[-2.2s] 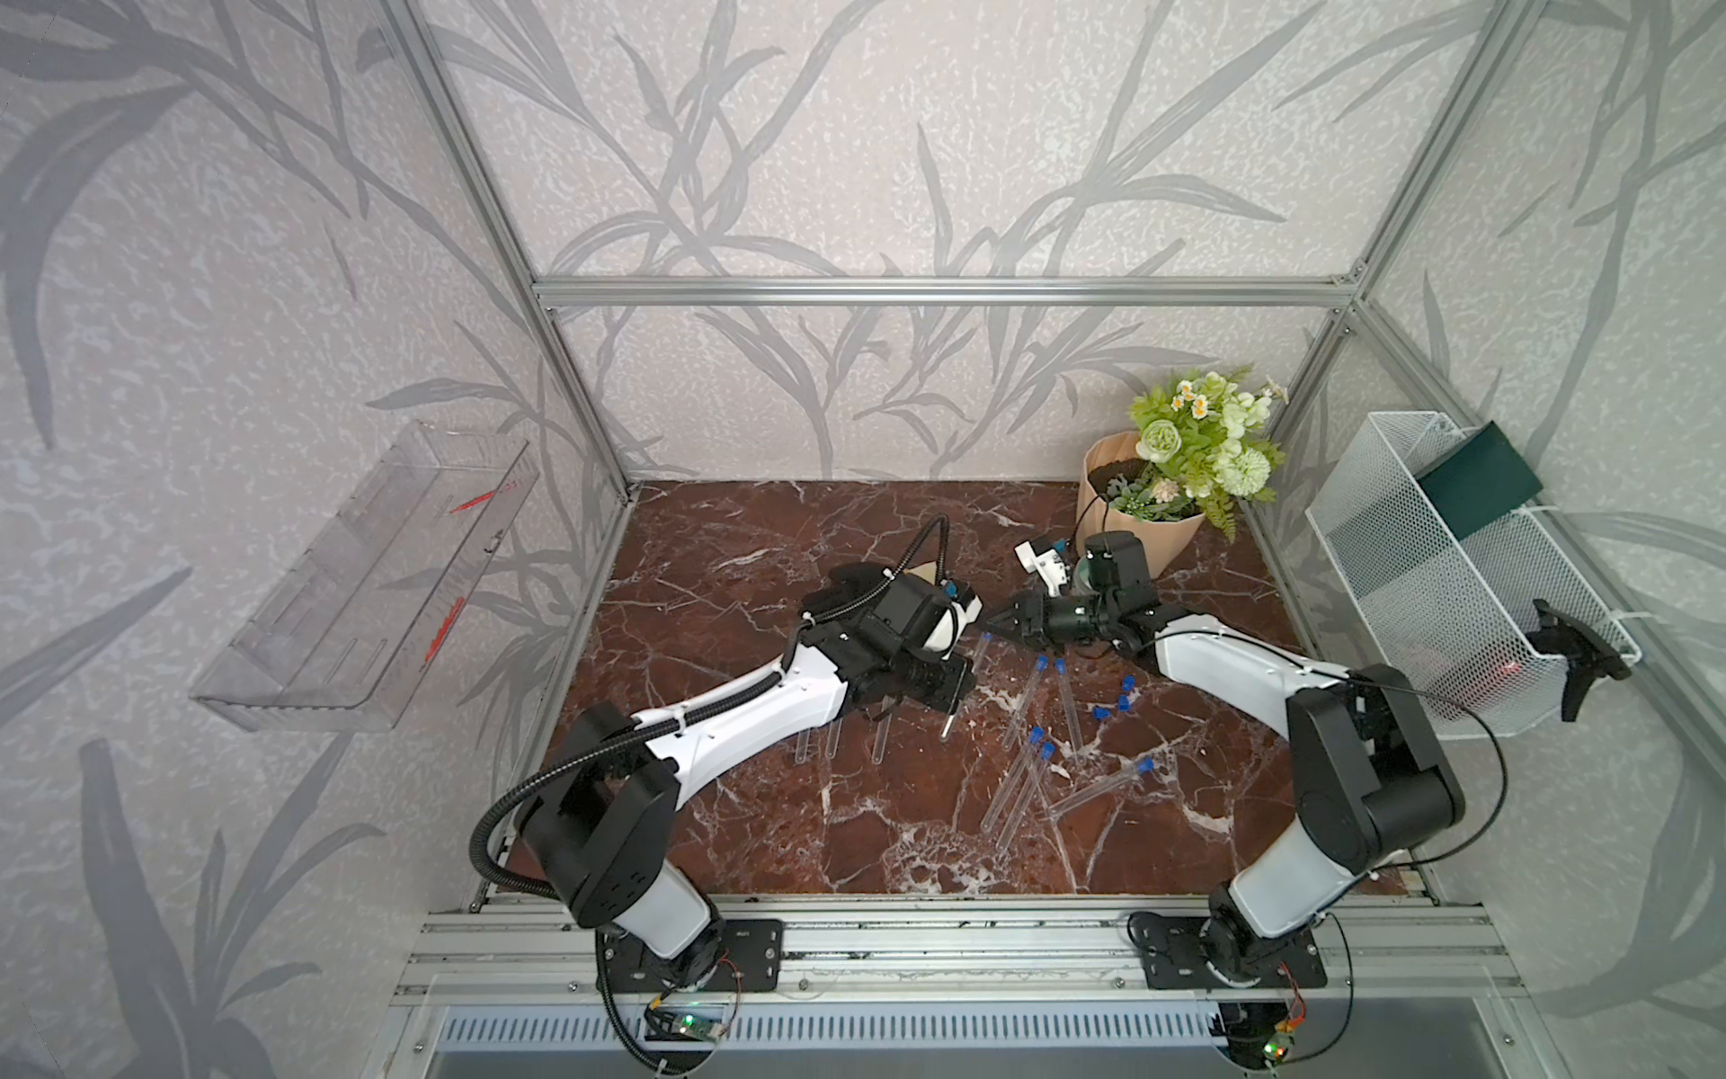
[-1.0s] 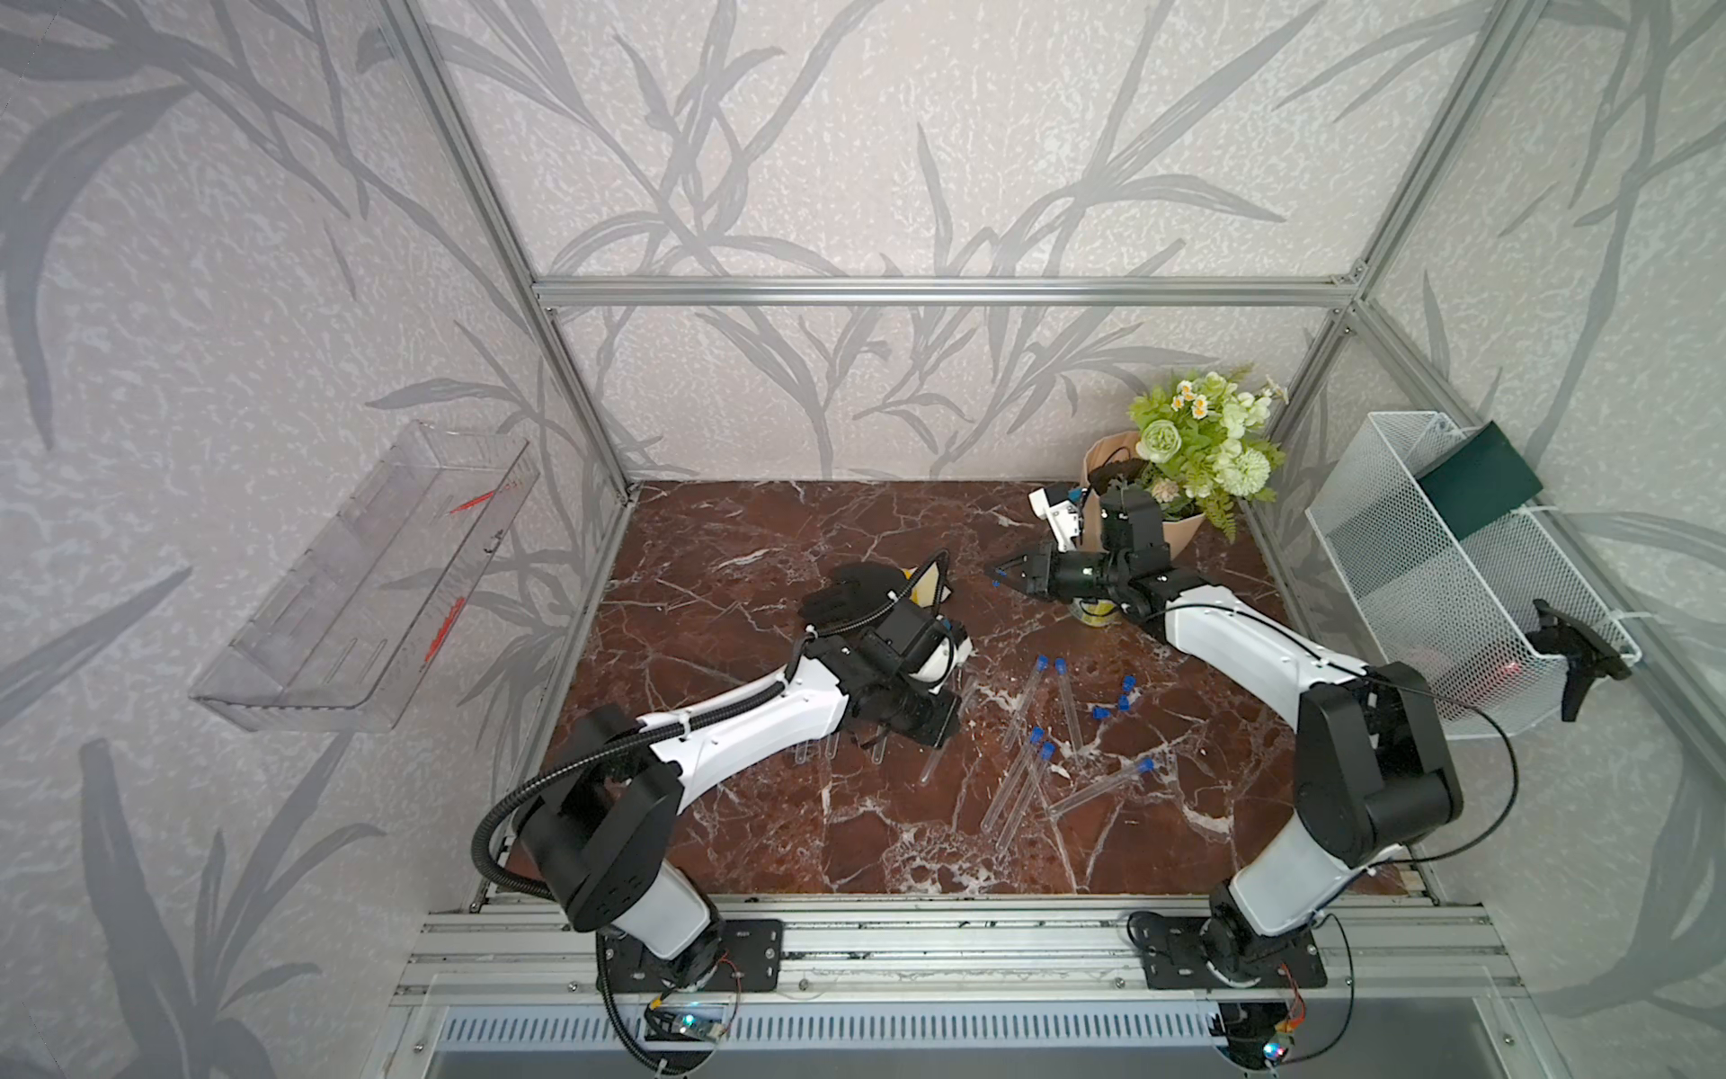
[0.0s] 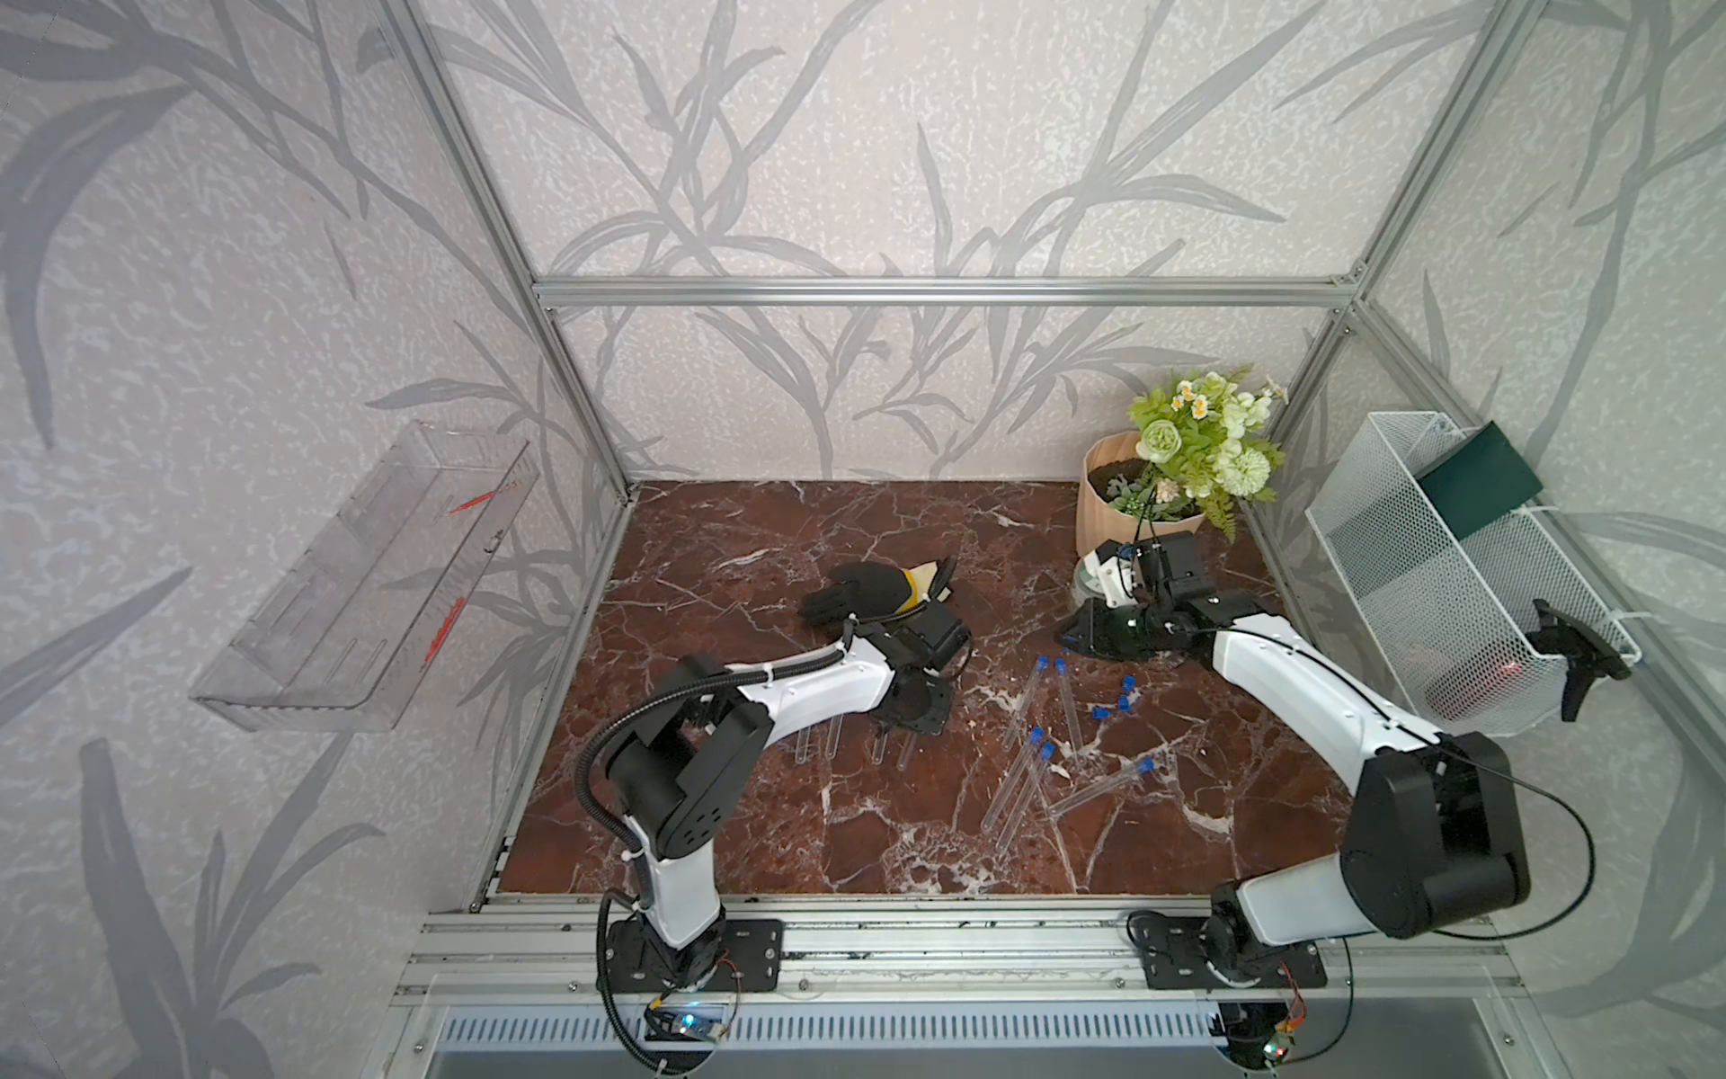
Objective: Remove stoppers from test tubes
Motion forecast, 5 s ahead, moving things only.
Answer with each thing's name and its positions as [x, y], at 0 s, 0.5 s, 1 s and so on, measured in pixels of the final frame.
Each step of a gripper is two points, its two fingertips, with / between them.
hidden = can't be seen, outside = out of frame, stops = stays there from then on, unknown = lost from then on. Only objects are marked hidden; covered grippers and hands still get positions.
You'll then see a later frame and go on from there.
blue stopper: [1060, 637] [1083, 659] [1106, 678] [1127, 706] stops
left gripper: [909, 726]/[922, 731] [906, 729]/[922, 734] [908, 728]/[935, 734] [932, 714]/[956, 723] [951, 713]/[975, 721] [987, 701]/[1011, 709] [1014, 699]/[1038, 707] [1019, 701]/[1036, 707] [1019, 701]/[1033, 707] [1017, 692]/[1030, 698] [1005, 683]/[1019, 688]
right gripper: [1057, 631]/[1060, 642] [1080, 653]/[1086, 664] [1103, 673]/[1108, 684] [1124, 700]/[1130, 711] [1122, 706]/[1132, 719] [1115, 696]/[1127, 713] [1106, 677]/[1114, 696] [1100, 677]/[1108, 696] [1100, 677]/[1108, 696] [1096, 676]/[1104, 695] [1072, 663]/[1079, 682]

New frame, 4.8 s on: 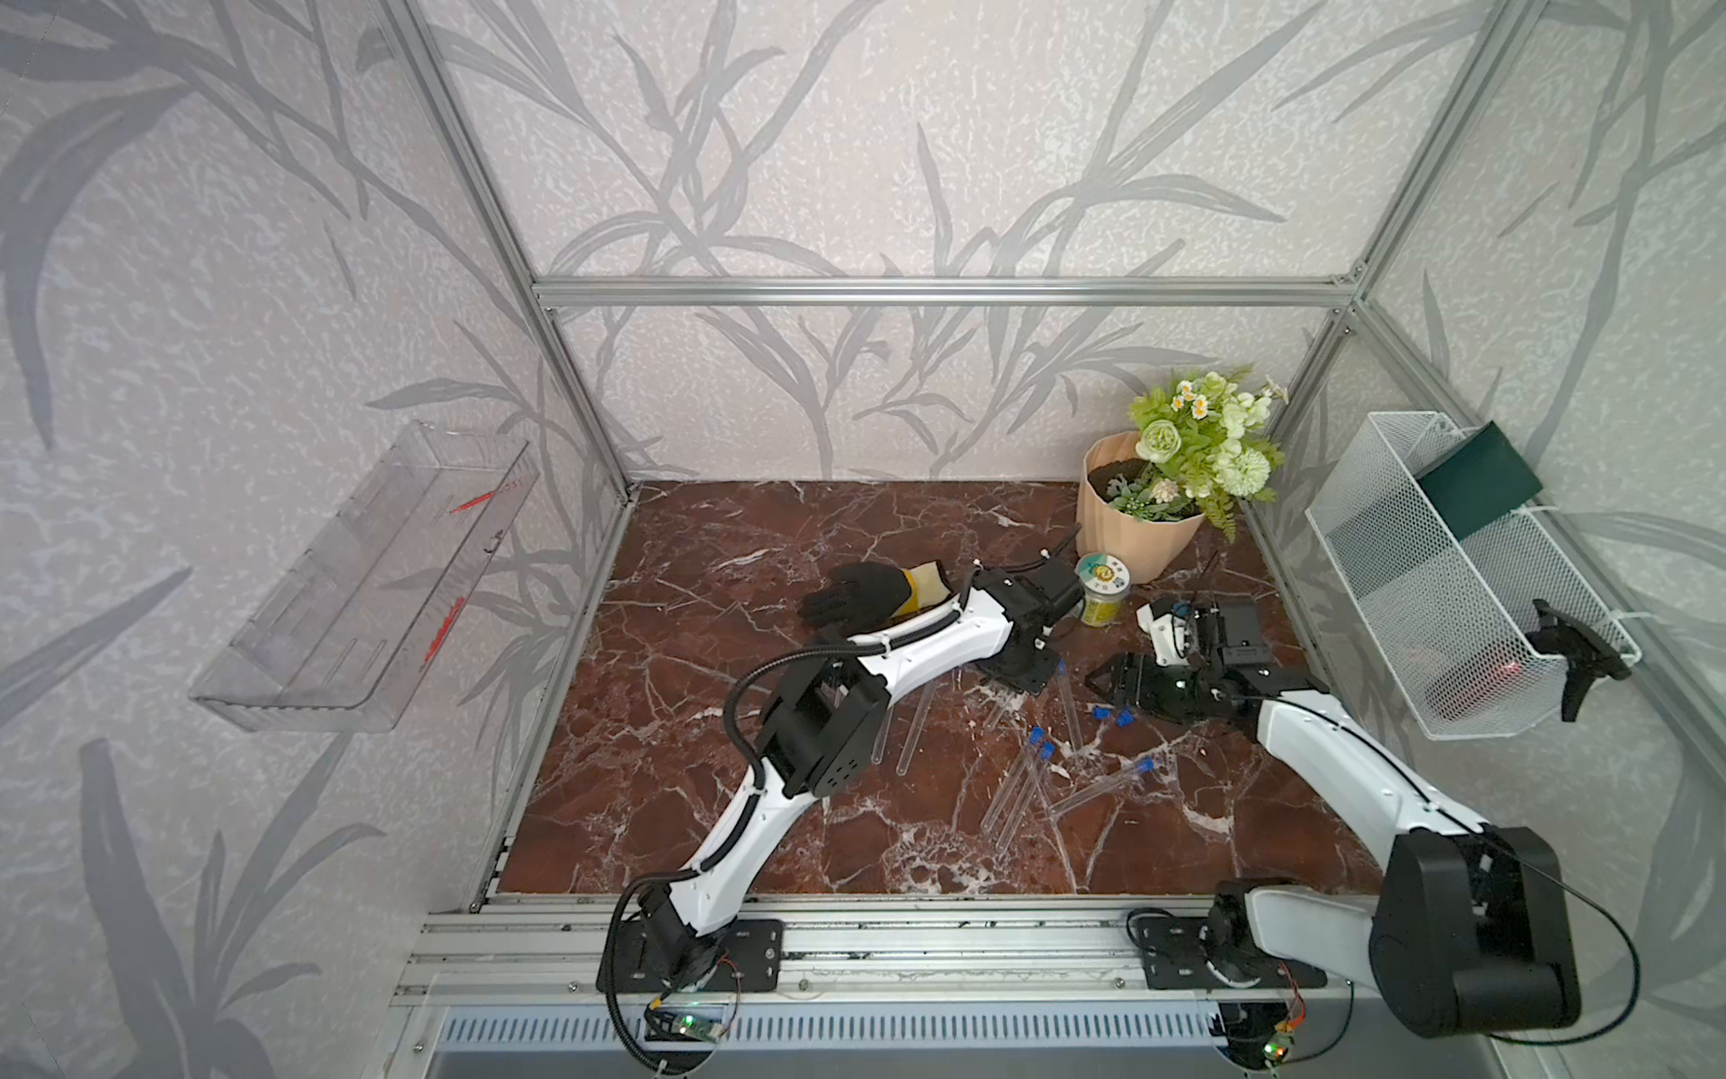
clear test tube: [1019, 688] [1001, 685] [979, 708] [979, 703] [979, 701] [978, 701] [975, 699] [972, 695] stops
blue stopper: hidden [1025, 637] [1008, 653] [1005, 647] [1002, 643] [1001, 642] [999, 640] [996, 636] stops
left gripper: [1014, 685]/[1027, 691] [995, 680]/[1009, 685] [976, 700]/[989, 706] [974, 697]/[988, 703] [974, 696]/[987, 701] [972, 696]/[986, 701] [969, 694]/[983, 700] stops
right gripper: [1087, 674]/[1095, 693] [1054, 650]/[1060, 669] [1018, 645]/[1023, 662] [1006, 639]/[1012, 656] [999, 637]/[1003, 650] [998, 637]/[1001, 647] [996, 635]/[999, 645] [993, 631]/[996, 641] stops

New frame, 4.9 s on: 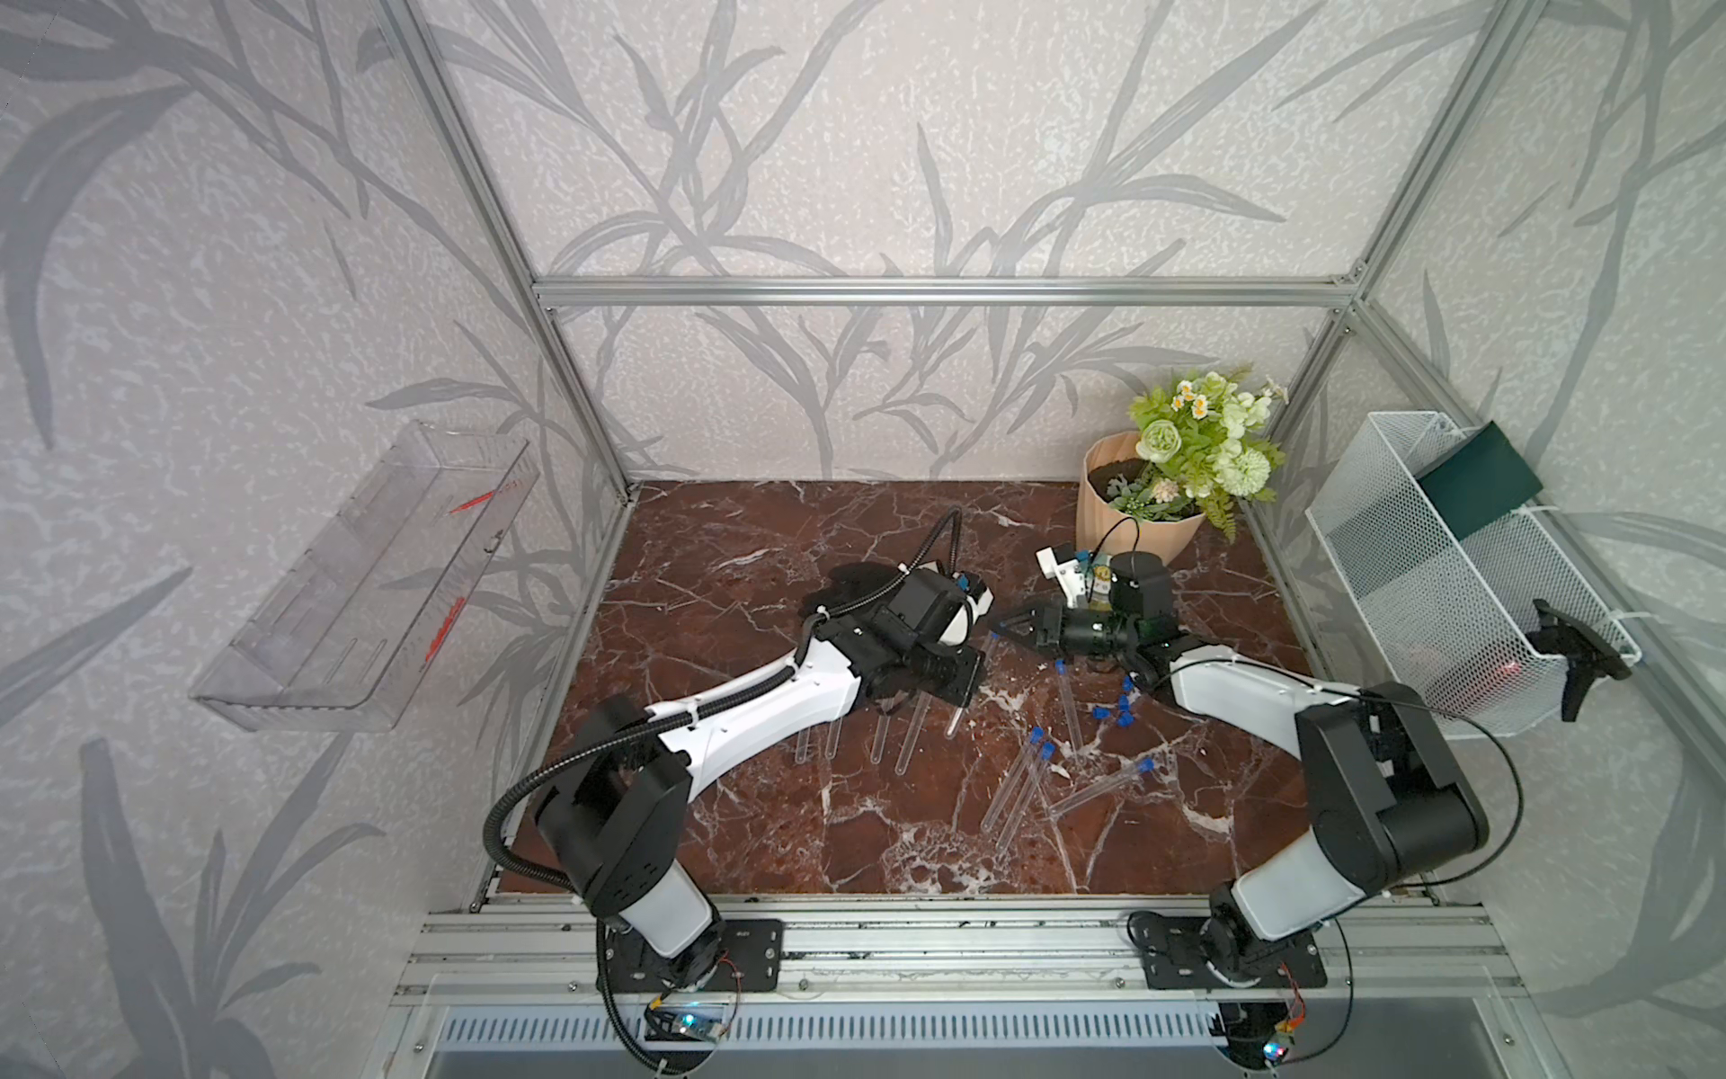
clear test tube: [966, 688] [966, 689] [966, 691] [964, 690] [962, 689] [960, 688] [954, 704] [949, 721] [943, 735] [940, 741] [937, 747]
blue stopper: [990, 629] [991, 629] [992, 629] [995, 628] [998, 627] [1001, 626] [1023, 628] [1045, 630] [1065, 635] [1080, 651] [1095, 668]
left gripper: [960, 685]/[974, 691] [960, 687]/[974, 692] [960, 688]/[974, 693] [958, 687]/[972, 692] [956, 686]/[970, 691] [955, 685]/[968, 691] [950, 700]/[963, 705] [945, 714]/[958, 719] [941, 727]/[954, 732] stops
right gripper: [987, 623]/[990, 634] [988, 623]/[991, 634] [990, 623]/[992, 634] [992, 622]/[995, 633] [995, 621]/[998, 632] [998, 620]/[1001, 631] [1020, 622]/[1023, 633] [1042, 624]/[1045, 635] [1063, 629]/[1066, 640] [1077, 646]/[1081, 657] [1092, 662]/[1097, 673]

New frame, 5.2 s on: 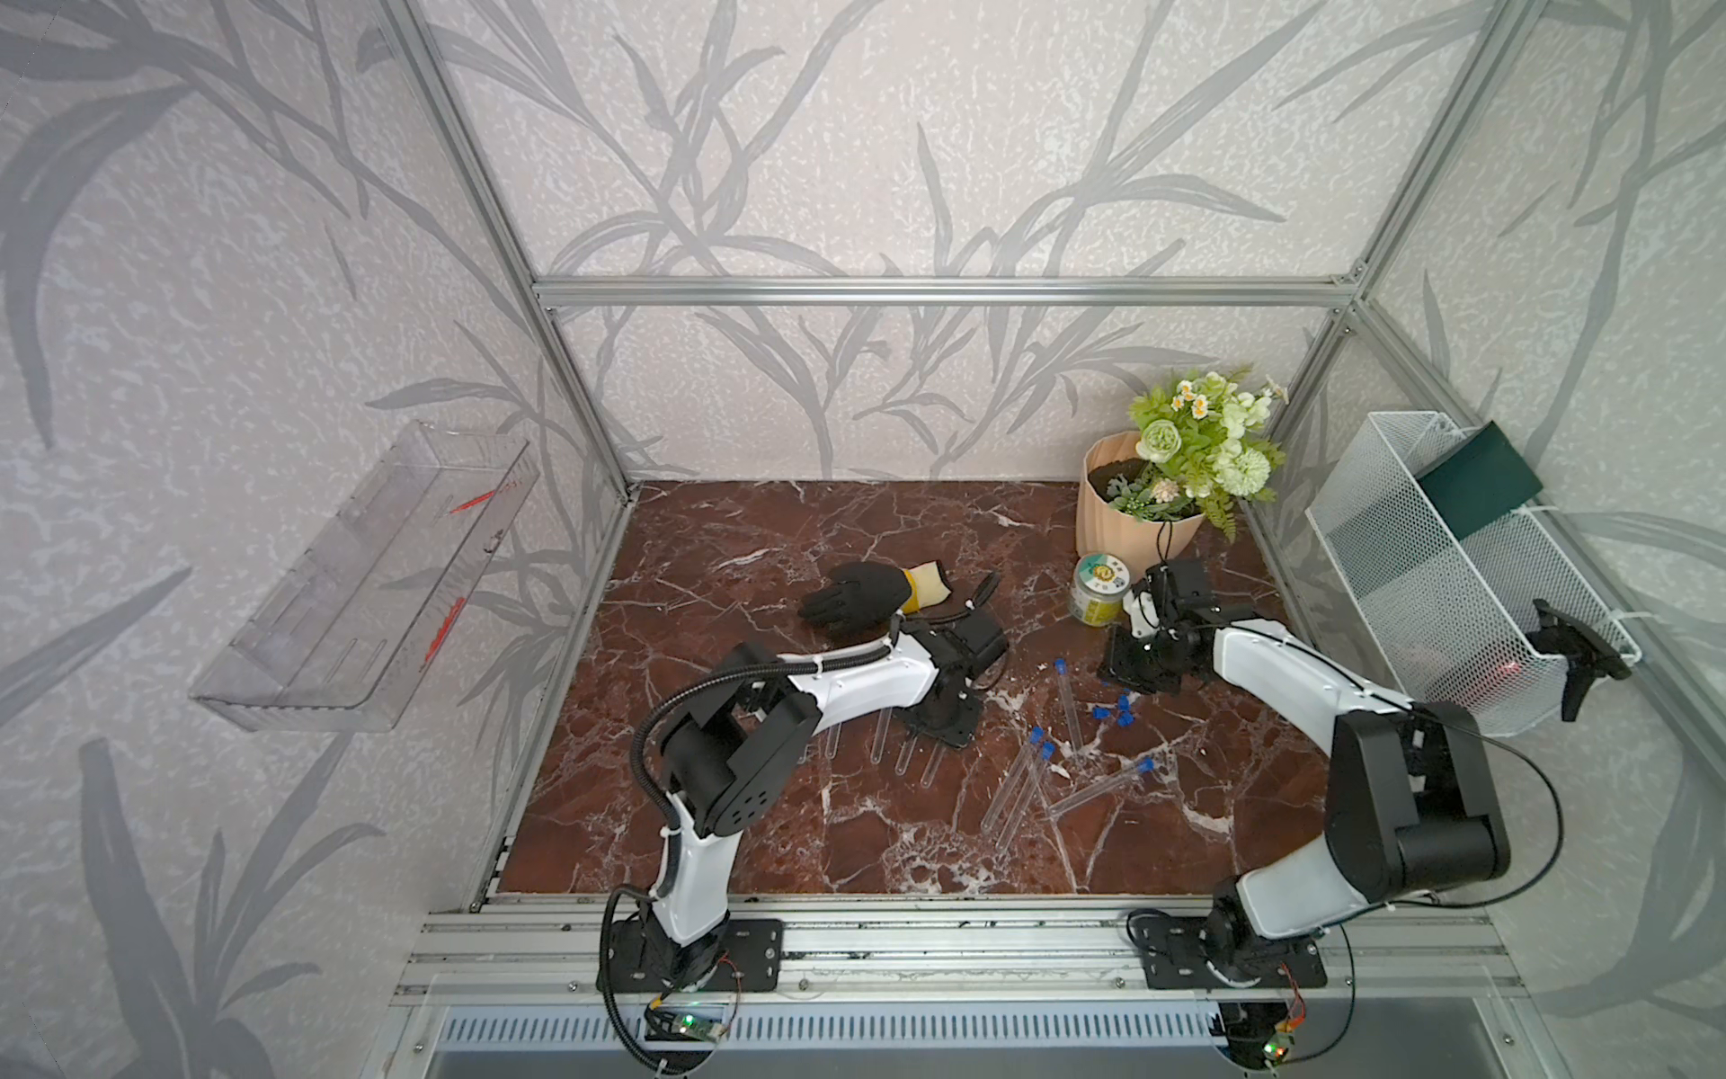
clear test tube: [1009, 785] [1009, 785] [1009, 785] [1009, 785] [1009, 785] [1007, 784] [1005, 781] [1003, 779] [1002, 774] [992, 759] [974, 739]
blue stopper: [1038, 736] [1038, 736] [1038, 736] [1038, 736] hidden hidden hidden hidden hidden [1021, 708] [1001, 685]
left gripper: [933, 739]/[952, 747] [952, 739]/[976, 747] [967, 735]/[992, 743] [988, 739]/[1012, 747] [1003, 753]/[1027, 761] [1006, 764]/[1028, 772] [1006, 769]/[1024, 777] [1005, 771]/[1019, 779] [1002, 767]/[1015, 775] [991, 754]/[1005, 762] [971, 734]/[984, 740]

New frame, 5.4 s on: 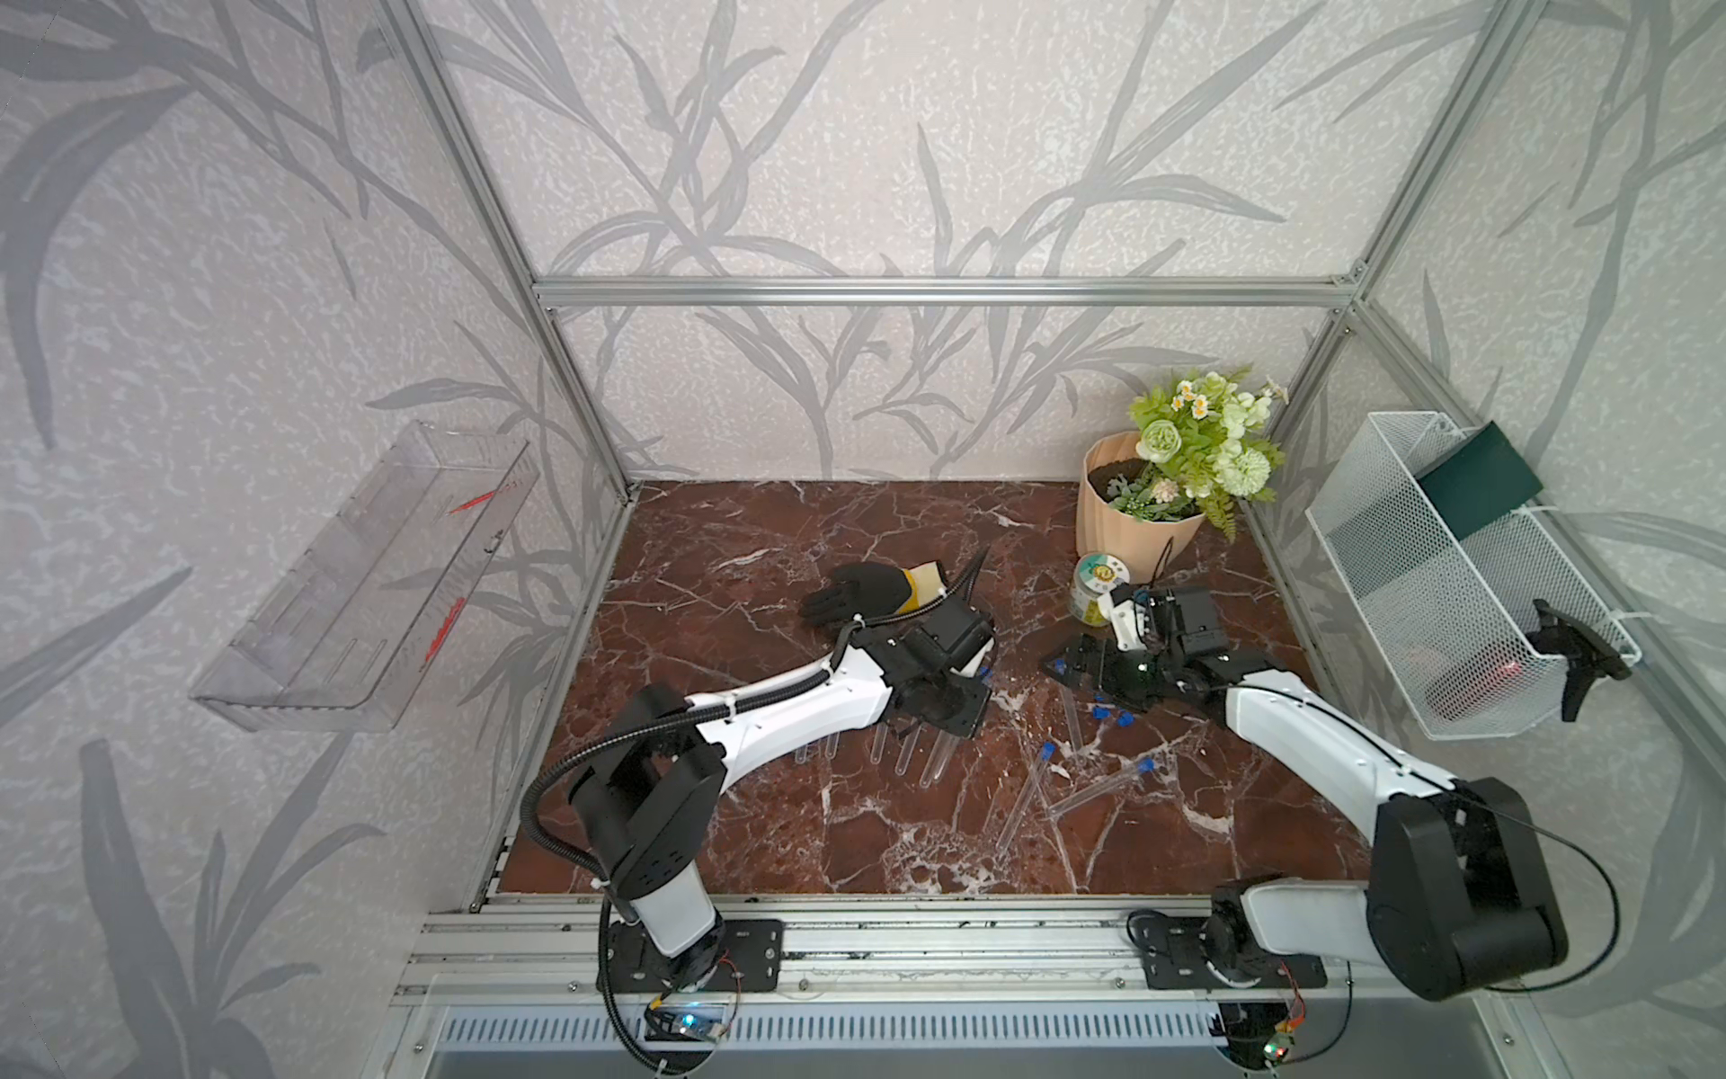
right gripper: [1041, 658]/[1049, 677] [1001, 645]/[1006, 664] [992, 642]/[998, 661] [987, 648]/[992, 665] [984, 651]/[990, 666] [984, 652]/[990, 665] [984, 652]/[990, 664] [984, 653]/[990, 664] [984, 653]/[990, 664] [985, 650]/[990, 661] [987, 638]/[993, 649]

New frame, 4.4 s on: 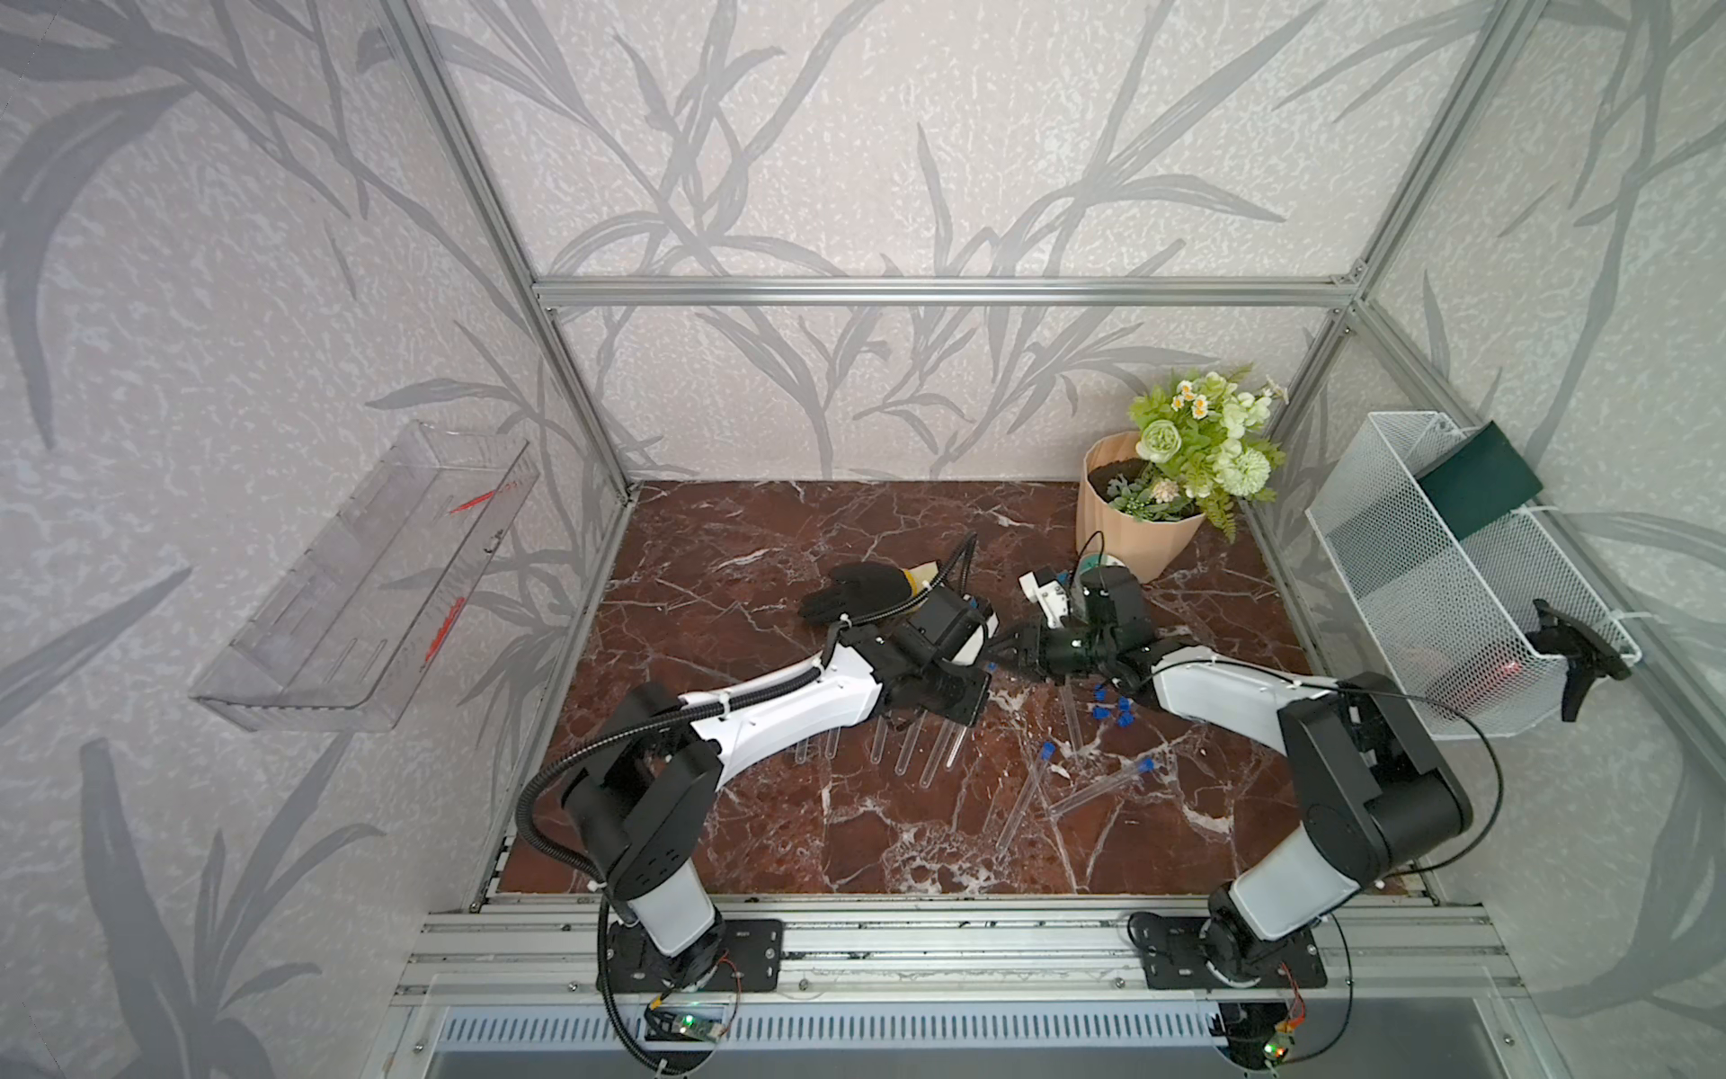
clear test tube: [966, 718] [971, 707] [973, 702] [974, 699] [976, 694] [963, 715] [957, 736] [963, 758] stops
blue stopper: [990, 661] [992, 650] [994, 645] [995, 642] [995, 638] [1012, 604] [1065, 623] [1089, 661] [1115, 676] [1140, 695] [1153, 711]
left gripper: [963, 709]/[976, 715] [968, 699]/[982, 704] [970, 694]/[983, 699] [971, 691]/[984, 696] [971, 686]/[984, 692] [960, 705]/[974, 710] [955, 723]/[968, 728] [963, 742]/[976, 747] stops
right gripper: [984, 653]/[990, 664] [987, 639]/[992, 650] [989, 634]/[994, 645] [990, 631]/[995, 642] [990, 627]/[995, 638] [1007, 596]/[1012, 606] [1060, 615]/[1065, 626] [1084, 653]/[1089, 664] [1109, 668]/[1116, 679] [1134, 687]/[1142, 696] [1147, 701]/[1157, 711]

